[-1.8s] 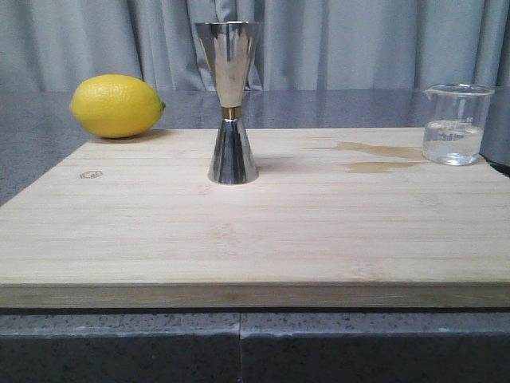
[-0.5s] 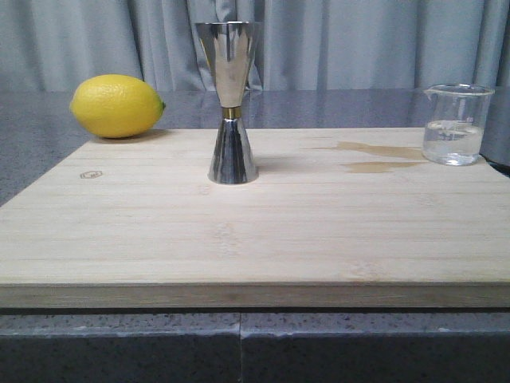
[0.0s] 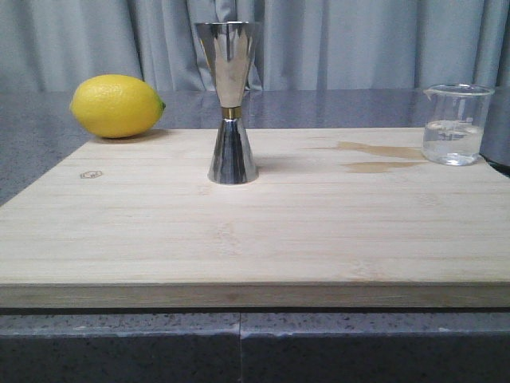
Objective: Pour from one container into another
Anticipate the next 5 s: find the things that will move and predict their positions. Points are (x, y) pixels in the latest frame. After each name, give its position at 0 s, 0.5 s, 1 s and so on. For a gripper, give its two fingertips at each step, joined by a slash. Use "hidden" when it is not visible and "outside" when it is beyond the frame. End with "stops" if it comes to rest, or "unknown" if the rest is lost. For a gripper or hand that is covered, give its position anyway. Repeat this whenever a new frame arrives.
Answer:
robot's left gripper: outside outside outside outside outside outside outside (24, 68)/(50, 73) (125, 102)/(133, 108) (201, 101)/(210, 113) (233, 120)/(243, 133)

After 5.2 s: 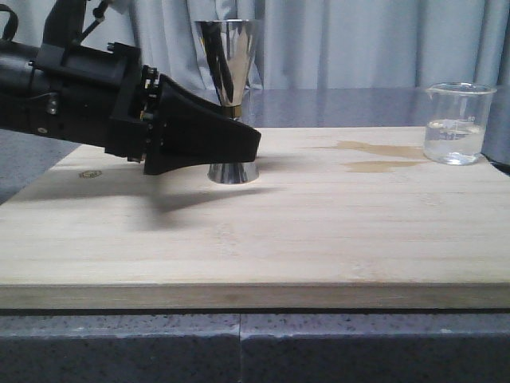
steel double-cone jigger: (230, 102) (230, 102) (230, 102) (231, 99) (236, 87) (242, 72) (251, 53) (255, 42) stops
small clear glass beaker: (457, 124) (457, 124) (457, 124) (457, 124) (457, 124) (457, 124) (457, 124) (457, 124) (454, 124) (449, 122) (446, 121)
robot's left gripper: (243, 133)/(254, 147) (249, 124)/(258, 136) (251, 126)/(256, 133) (252, 126)/(256, 131) (256, 120)/(259, 124) (265, 79)/(269, 81) (273, 81)/(276, 83) (281, 58)/(284, 59) (281, 58)/(284, 59) (281, 60)/(284, 61) (281, 62)/(284, 63)
robot's right gripper: outside outside outside outside outside outside outside (447, 136)/(498, 128) (435, 126)/(485, 119) (418, 136)/(467, 129) (418, 118)/(467, 111)

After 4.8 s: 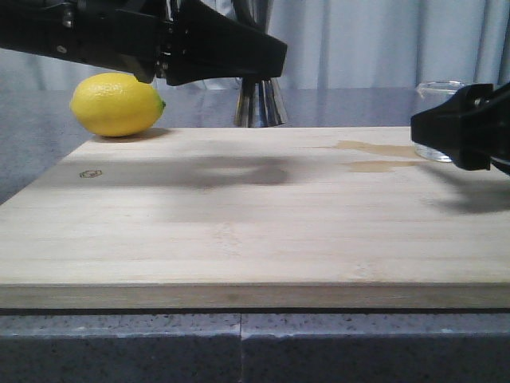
small clear glass beaker: (445, 121) (446, 121) (446, 121) (446, 121) (447, 121) (447, 121) (448, 121) (449, 121) (447, 121) (443, 120) (436, 100)
robot's right gripper: (417, 126)/(466, 120) (421, 117)/(471, 109) (437, 115)/(488, 108) (433, 114)/(484, 108) (420, 128)/(469, 120) (412, 121)/(460, 114) (413, 123)/(456, 116) (414, 122)/(452, 116) (414, 123)/(451, 116) (408, 123)/(443, 116) (405, 115)/(440, 107)

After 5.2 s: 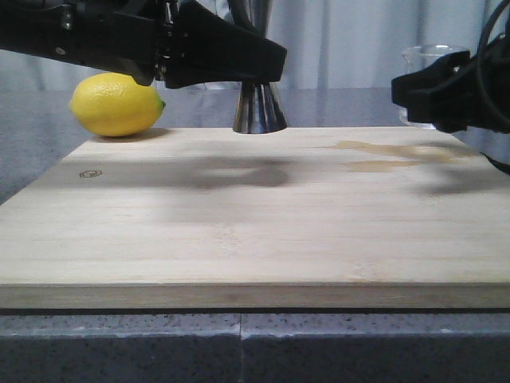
steel double-cone jigger: (253, 50) (253, 53) (252, 60) (251, 64) (250, 67) stops
small clear glass beaker: (432, 87) (410, 2) hidden hidden hidden hidden hidden hidden hidden hidden hidden
robot's left gripper: (280, 65)/(283, 66) (280, 67)/(283, 69) (279, 74)/(281, 76) (278, 79)/(280, 80) (278, 82)/(279, 84) stops
robot's right gripper: (400, 90)/(435, 82) (383, 2)/outside outside outside outside outside outside outside outside outside outside

